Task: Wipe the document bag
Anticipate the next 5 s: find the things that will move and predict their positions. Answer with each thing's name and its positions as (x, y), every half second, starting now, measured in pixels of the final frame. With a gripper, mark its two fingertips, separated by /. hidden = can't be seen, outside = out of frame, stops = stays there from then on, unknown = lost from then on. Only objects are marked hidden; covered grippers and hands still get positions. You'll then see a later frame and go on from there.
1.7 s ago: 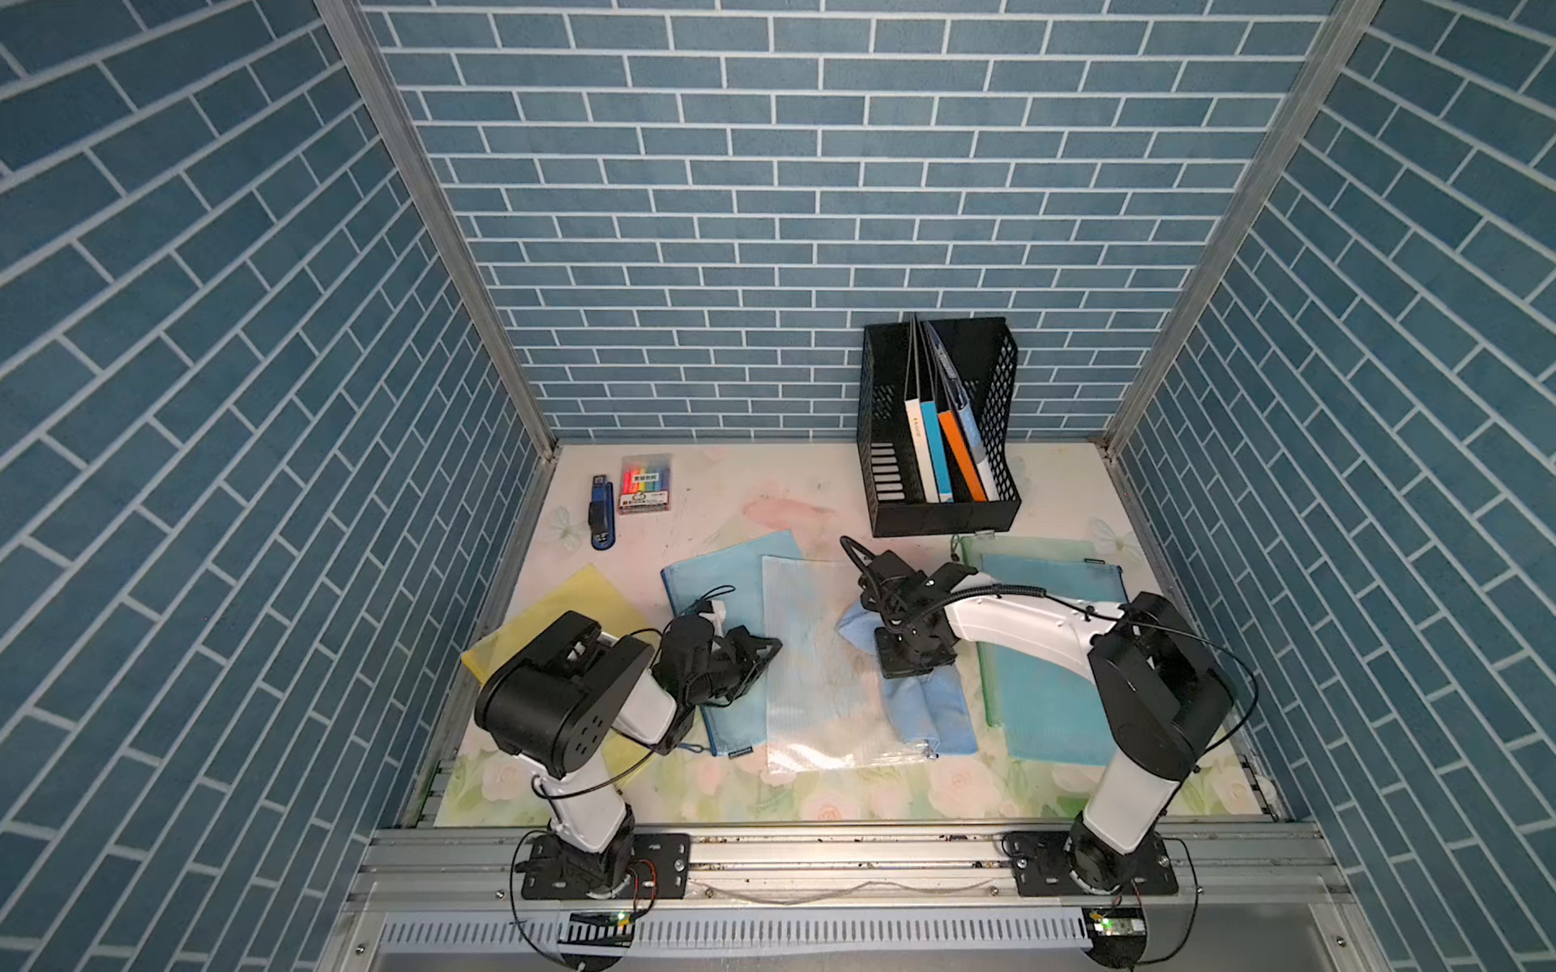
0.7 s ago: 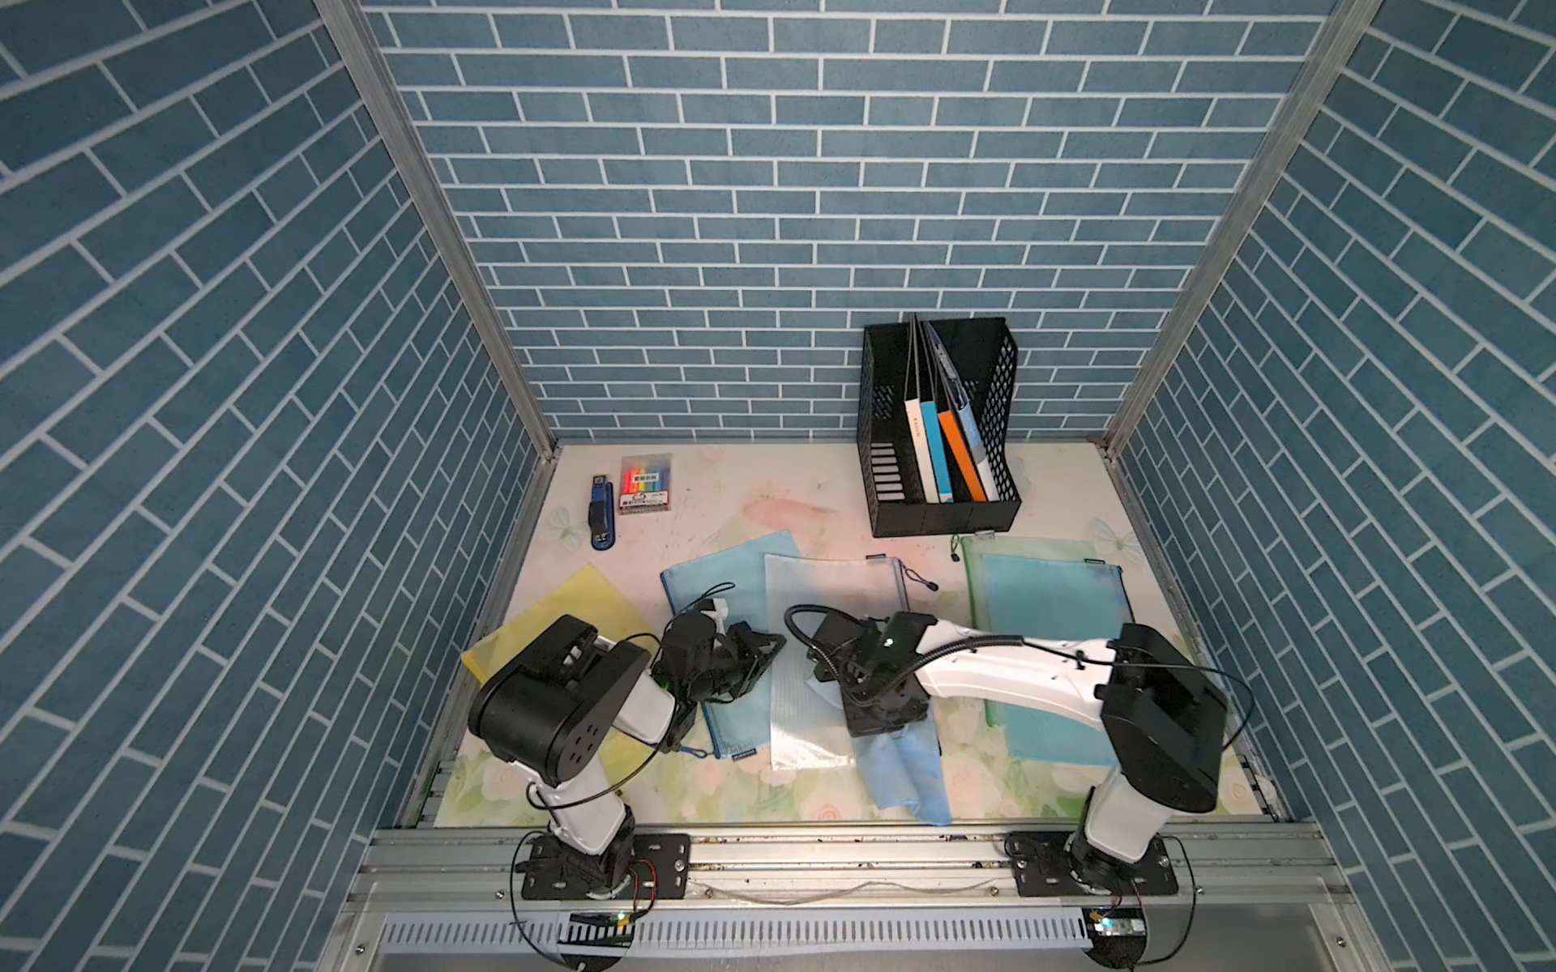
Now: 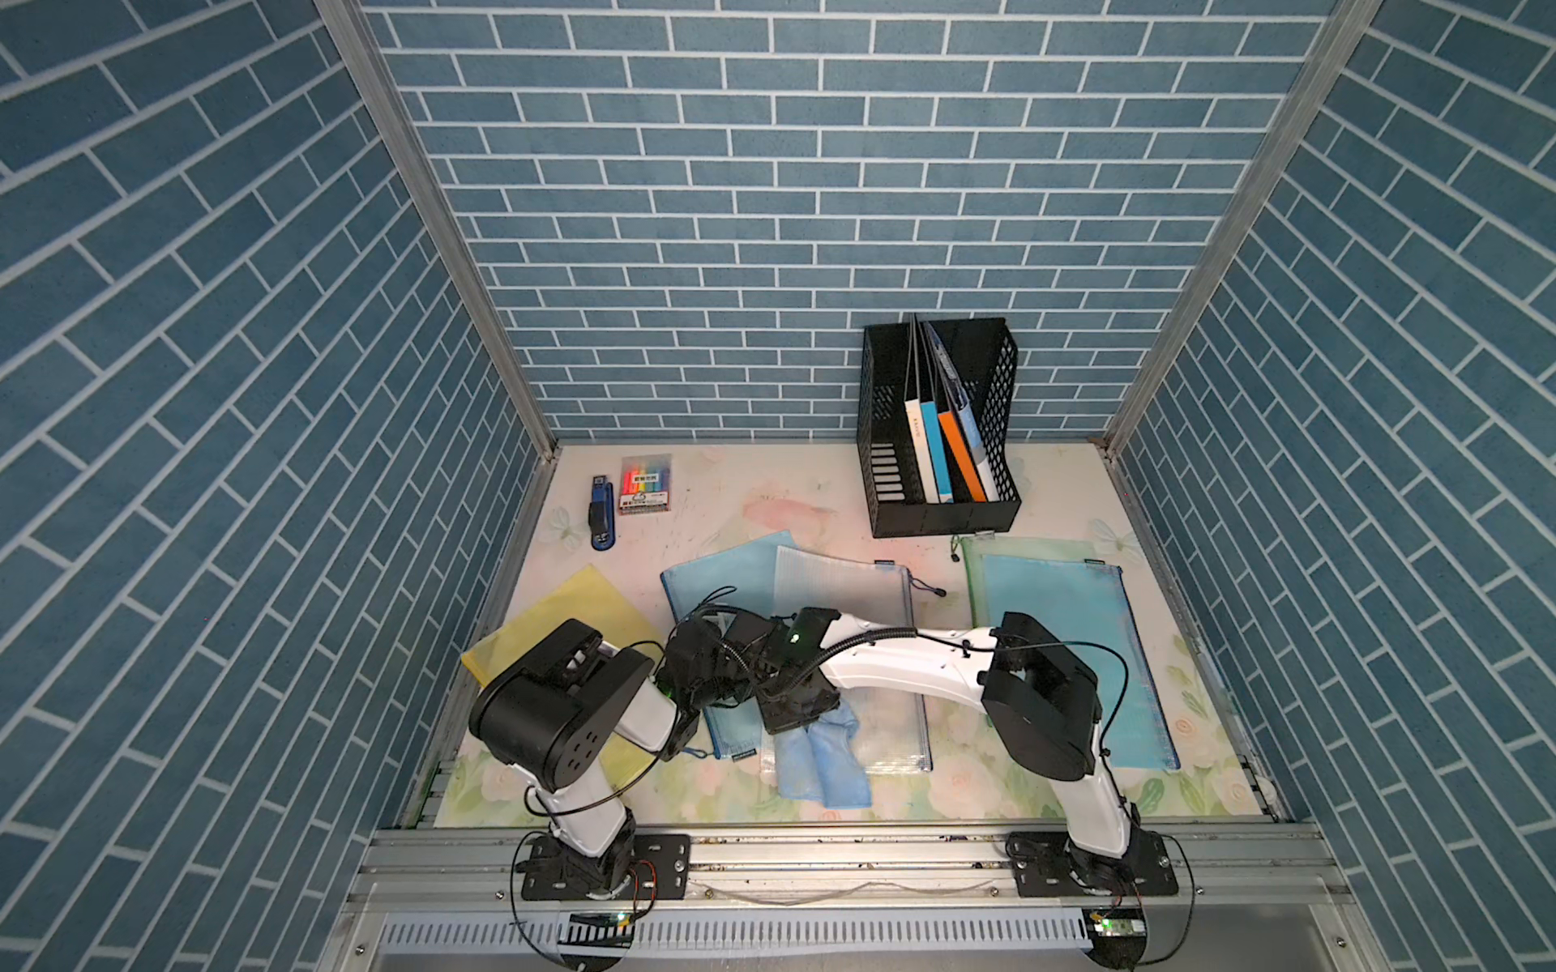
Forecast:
light blue cloth: (817, 741) (890, 744) (892, 752) (868, 754) (893, 744) (853, 745) (878, 747) (867, 737) (883, 710) (924, 651) (990, 614)
clear document bag: (848, 656) (844, 661) (843, 660) (846, 657) (848, 658) (850, 656) (849, 656) (853, 655) (856, 654) (859, 643) (912, 626)
robot's left gripper: (787, 644)/(788, 644) (783, 646)/(784, 645) (782, 645)/(783, 644) (784, 643)/(784, 642) (788, 641)/(788, 640) (789, 637)/(790, 636) (788, 638)/(789, 637) (791, 639)/(792, 638) (795, 638)/(796, 638) (799, 625)/(799, 624) (864, 555)/(865, 555)
robot's right gripper: (789, 716)/(791, 715) (888, 728)/(889, 728) (847, 726)/(848, 726) (811, 738)/(813, 738) (924, 729)/(925, 729) (790, 729)/(791, 728) (814, 730)/(815, 730) (896, 713)/(897, 713) (821, 681)/(823, 681) (925, 652)/(926, 652) (1033, 583)/(1034, 583)

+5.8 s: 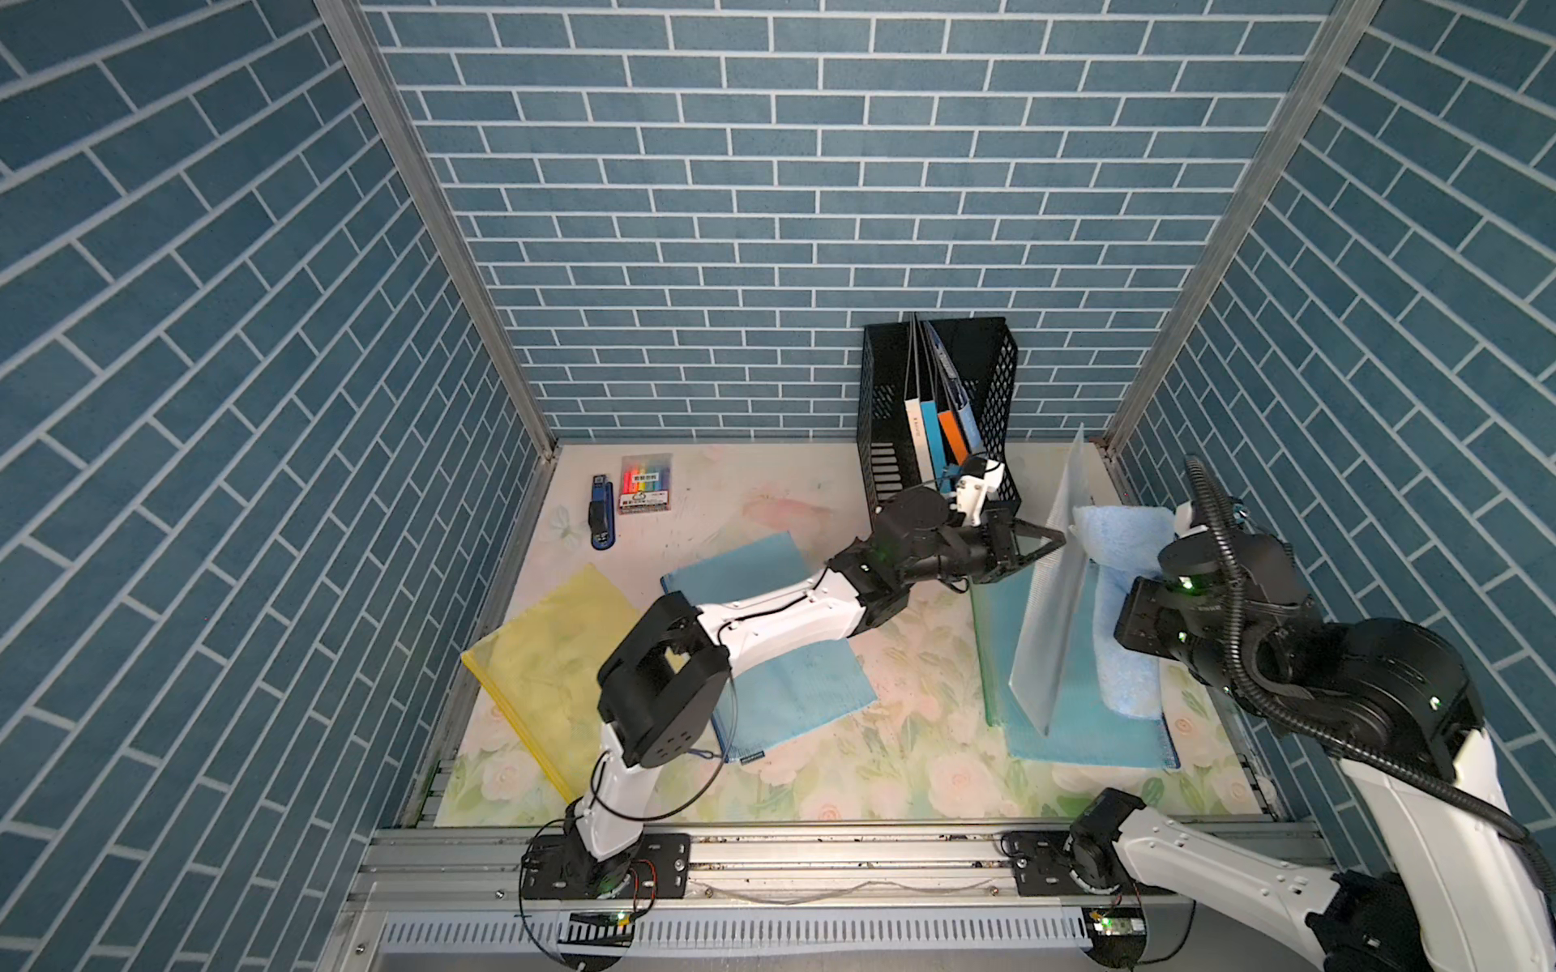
light blue cloth: (1128, 600) (1146, 614) (1103, 631) (1065, 629) (1040, 625) (987, 620) (872, 648) (829, 673) (829, 688) (846, 697) (843, 690)
clear document bag: (1050, 598) (1088, 635) (1055, 650) stops
blue document bag: (766, 642) (766, 642) (766, 642) (766, 642) (766, 642) (766, 642) (766, 642) (766, 642) (771, 642) (788, 644) (828, 668)
robot's left gripper: (1061, 538)/(1061, 538) (1075, 587)/(1076, 587) (996, 617)/(997, 617) (978, 644)/(1001, 626) (934, 612)/(988, 599) (756, 611)/(795, 588) (688, 651)/(722, 625) (683, 665)/(715, 642) (696, 660)/(715, 646) (717, 655)/(717, 655) (759, 657)/(759, 657)
robot's right gripper: (1137, 590)/(1139, 590) (1158, 604)/(1160, 605) (1100, 610)/(1101, 611) (1070, 613)/(1072, 614) (1045, 608)/(1046, 608) (990, 599)/(992, 599) (864, 630)/(866, 630) (817, 654)/(818, 654) (809, 672)/(810, 672) (819, 679)/(820, 678) (830, 662)/(832, 662)

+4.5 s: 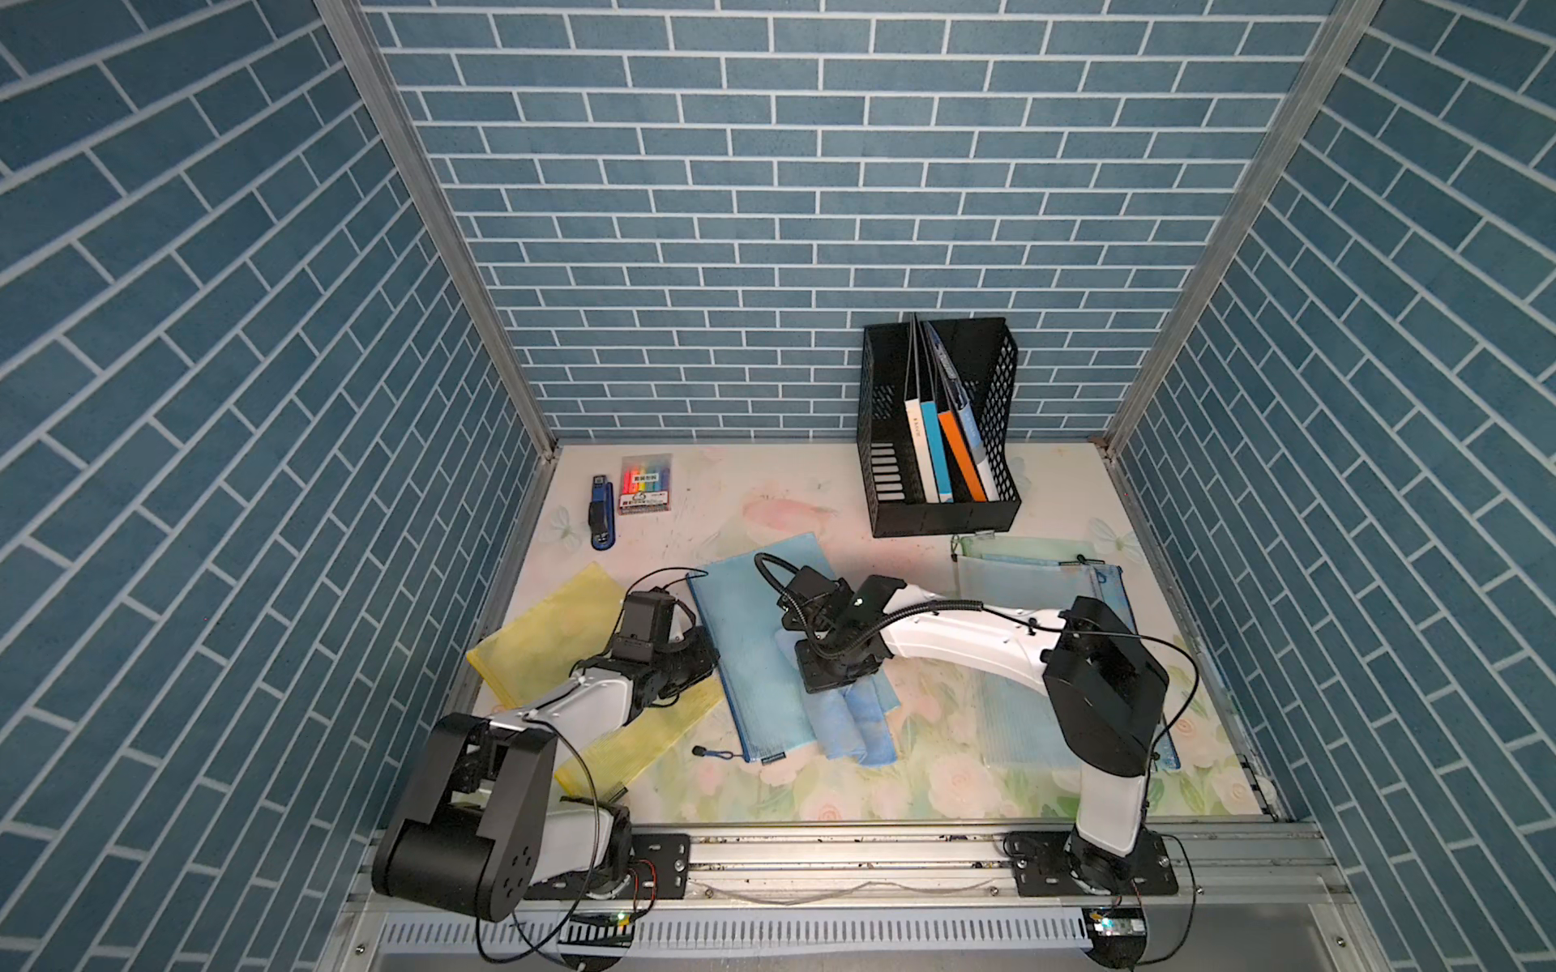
light blue cloth: (846, 697) (843, 690) (868, 680) (822, 685) (892, 646) (897, 645) (901, 644) (904, 651) (893, 669) (824, 724) (892, 700)
blue document bag: (788, 644) (828, 668) (853, 680) (858, 680) (858, 680) (857, 678) stops
robot's left gripper: (717, 655)/(717, 655) (759, 657)/(759, 657) (776, 672)/(776, 672) stops
robot's right gripper: (818, 679)/(820, 678) (830, 662)/(832, 662) (860, 659)/(861, 659) (811, 664)/(812, 664) (872, 628)/(873, 628) (802, 639)/(803, 639) (890, 620)/(891, 620) (785, 678)/(787, 678) (904, 646)/(905, 646) (786, 708)/(787, 707) (876, 688)/(877, 688)

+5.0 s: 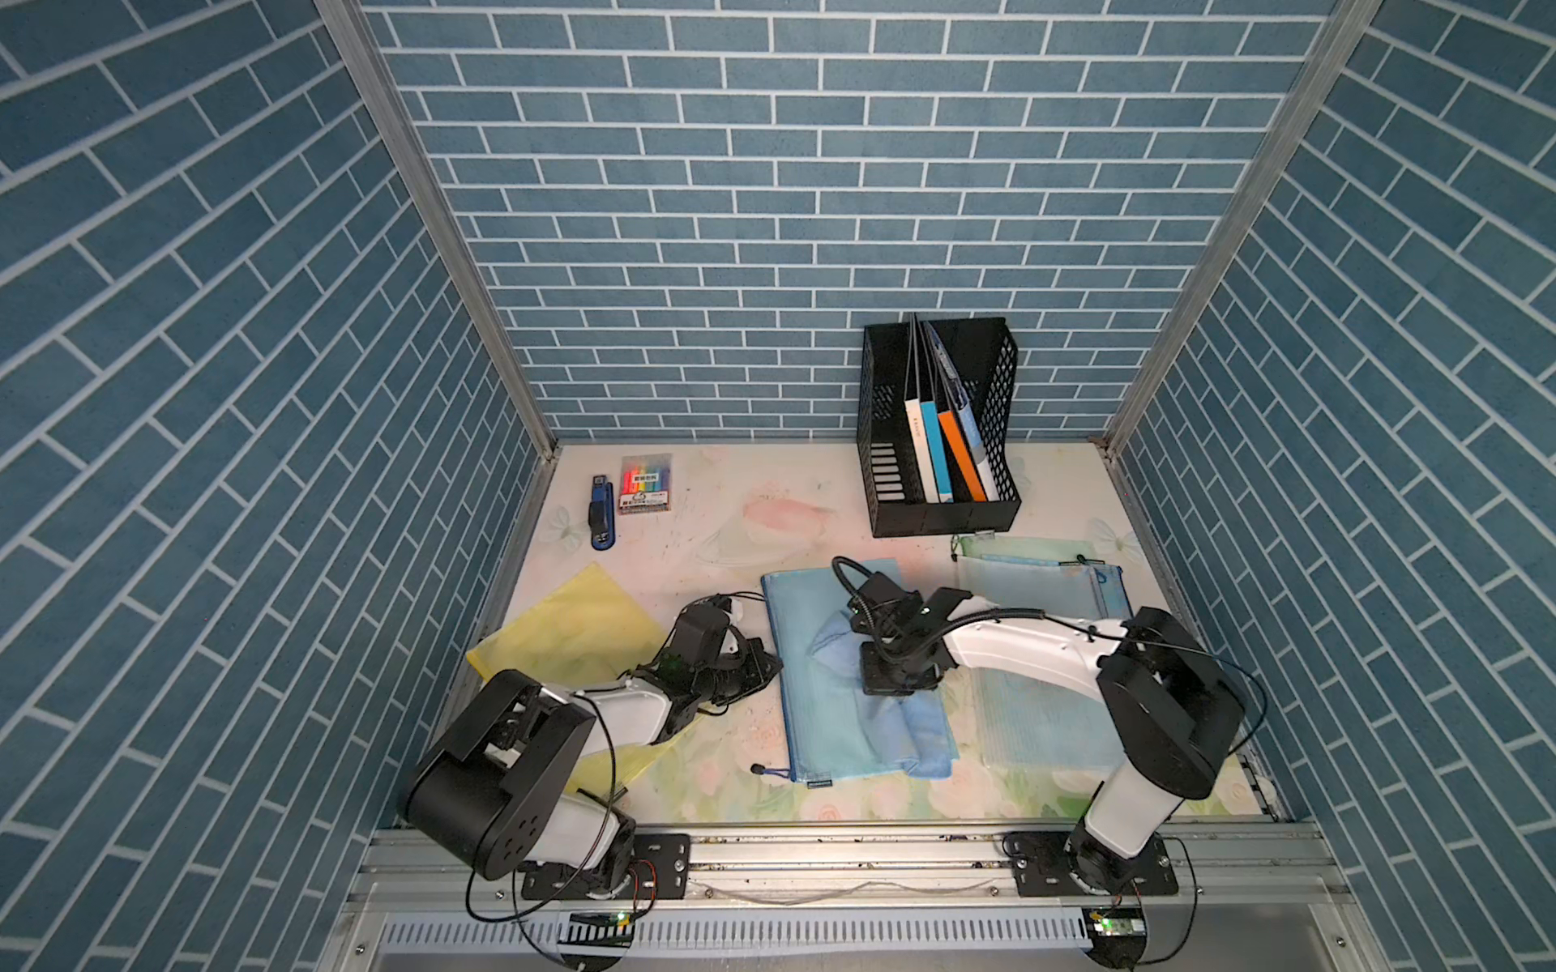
light blue cloth: (892, 700) (883, 712) (859, 754) (936, 734) (829, 763) (880, 739) (941, 714) (861, 688) (832, 714) (910, 667) (930, 646)
blue document bag: (853, 668) (851, 668) (846, 658) (844, 654) (846, 656) (848, 654) (851, 656) (851, 656) (853, 666) (823, 642) (759, 613)
robot's left gripper: (781, 665)/(781, 665) (775, 669)/(775, 669) (772, 659)/(772, 659) (772, 657)/(772, 656) (773, 655)/(773, 655) (778, 662)/(778, 662) (781, 666)/(781, 665) (783, 662)/(783, 662) (782, 660)/(783, 660) (772, 629)/(773, 629) (719, 574)/(719, 574)
robot's right gripper: (875, 688)/(876, 688) (852, 689)/(853, 689) (848, 736)/(849, 736) (915, 711)/(916, 711) (796, 737)/(797, 737) (864, 719)/(865, 719) (934, 707)/(935, 708) (838, 668)/(839, 668) (821, 694)/(821, 694) (922, 650)/(924, 651) (928, 621)/(929, 621)

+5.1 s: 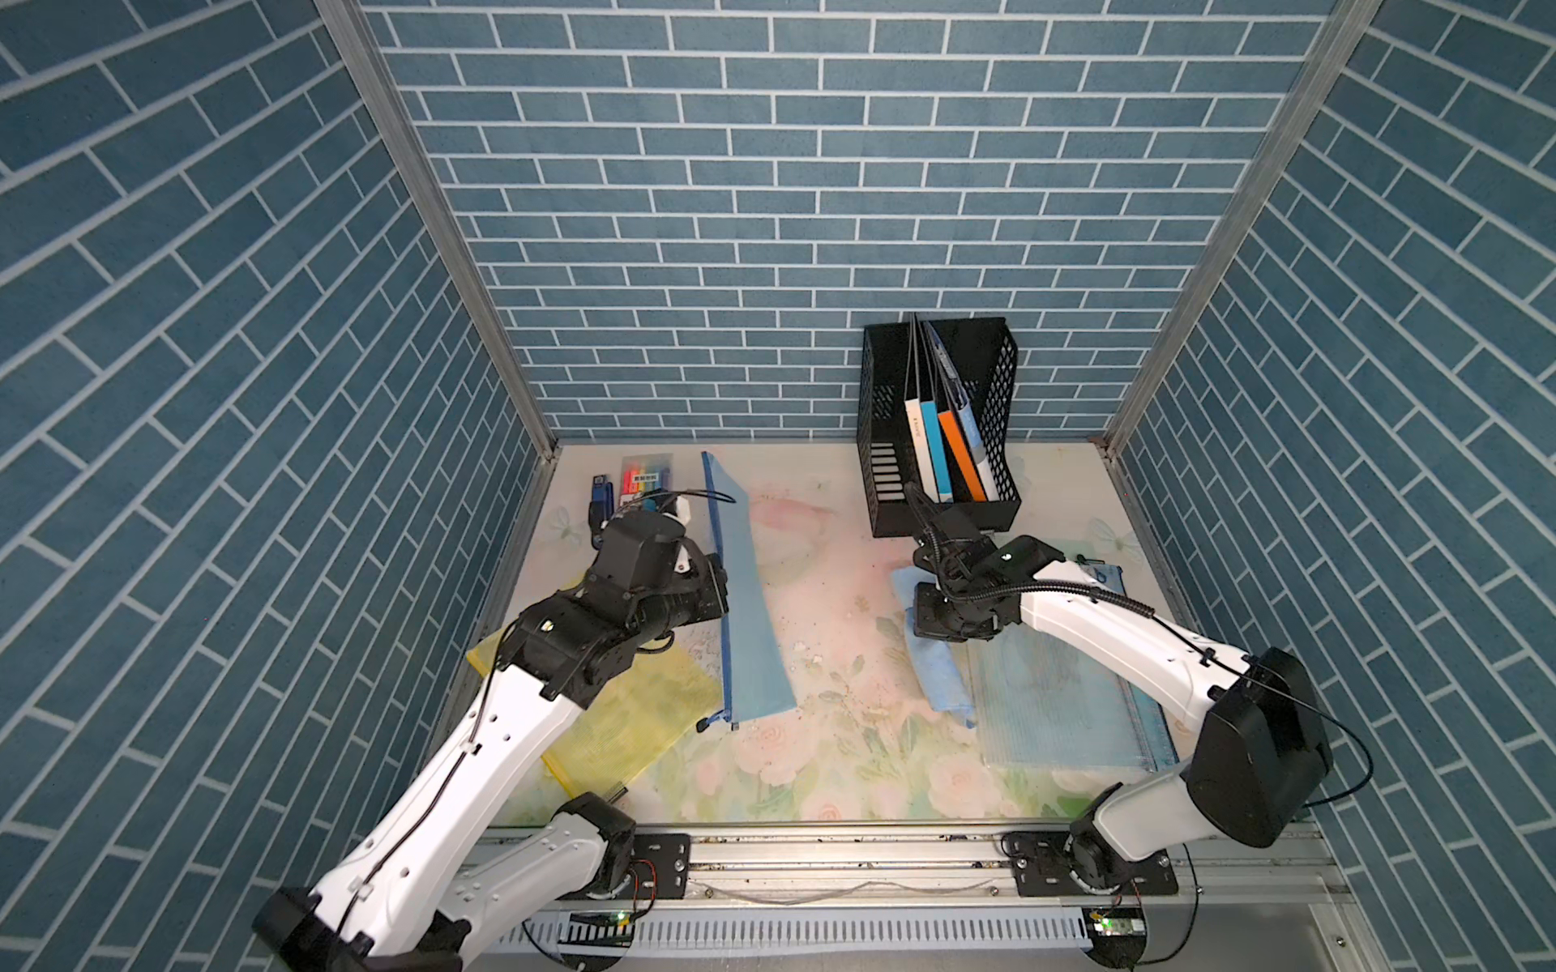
light blue cloth: (934, 642) (946, 659) (936, 661) (958, 663) (980, 666) (951, 670) (922, 675) (913, 678) (918, 677) (919, 663) (905, 659)
blue document bag: (746, 607) (771, 578) (698, 578) (744, 614) (790, 649) (790, 649) (790, 649) (797, 648) (812, 644) stops
robot's left gripper: (725, 576)/(725, 576) (736, 556)/(736, 556) (707, 549)/(708, 549) (847, 645)/(847, 645) (860, 625)/(909, 621) (711, 606)/(756, 589) (705, 644)/(746, 627) (718, 649)/(757, 635) (749, 650)/(764, 646) (743, 649)/(779, 642) (724, 643)/(767, 637)
robot's right gripper: (929, 627)/(930, 627) (938, 645)/(939, 645) (928, 647)/(929, 647) (953, 637)/(954, 638) (974, 650)/(975, 650) (887, 619)/(889, 619) (861, 650)/(862, 650) (905, 670)/(906, 670) (905, 668)/(906, 668) (910, 640)/(911, 640) (892, 636)/(893, 636)

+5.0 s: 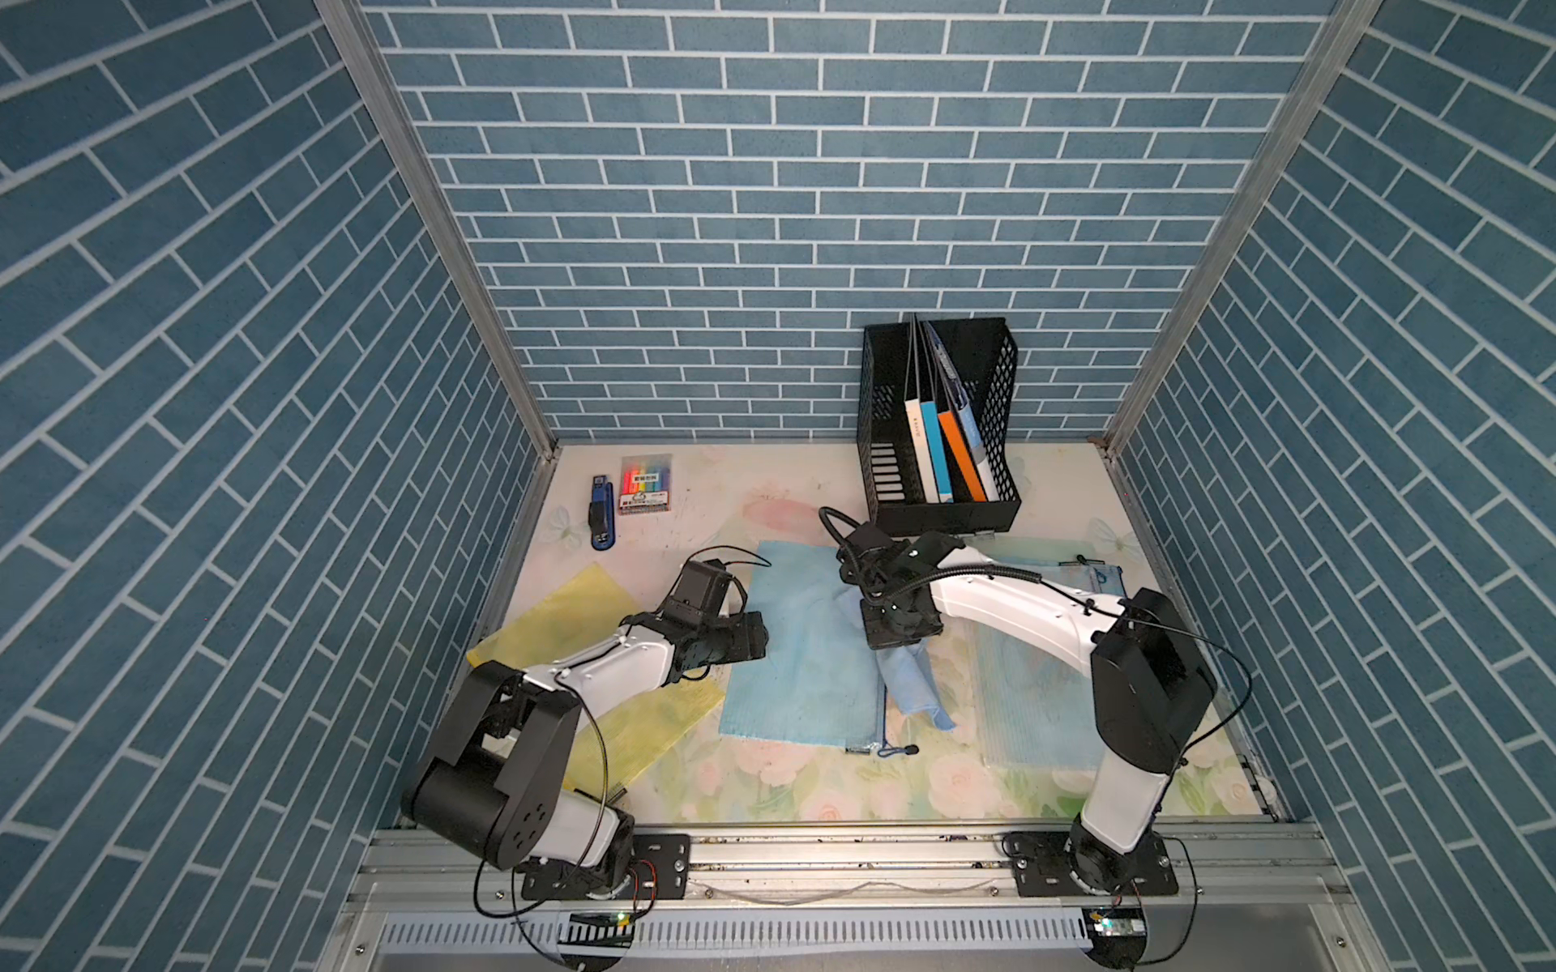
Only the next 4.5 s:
light blue cloth: (905, 659) (897, 667) (890, 675) (883, 683) (883, 683) (861, 687) (843, 692) (848, 678) (827, 648) (832, 629)
blue document bag: (810, 644) (811, 645) (813, 646) (814, 646) (819, 646) (820, 653) (827, 664) (834, 671) (836, 682) (832, 688)
robot's left gripper: (724, 643)/(767, 637) (747, 641)/(786, 636) (752, 650)/(784, 638) (765, 626)/(786, 611) (769, 619)/(777, 615) (765, 636)/(766, 636) (767, 661)/(768, 661) (773, 675)/(773, 675) stops
robot's right gripper: (892, 636)/(893, 636) (867, 665)/(868, 665) (866, 666)/(867, 665) (866, 666)/(867, 666) (866, 665)/(867, 665) (863, 666)/(864, 666) (802, 687)/(803, 686) (873, 657)/(874, 657) (778, 641)/(780, 641) (856, 607)/(858, 607)

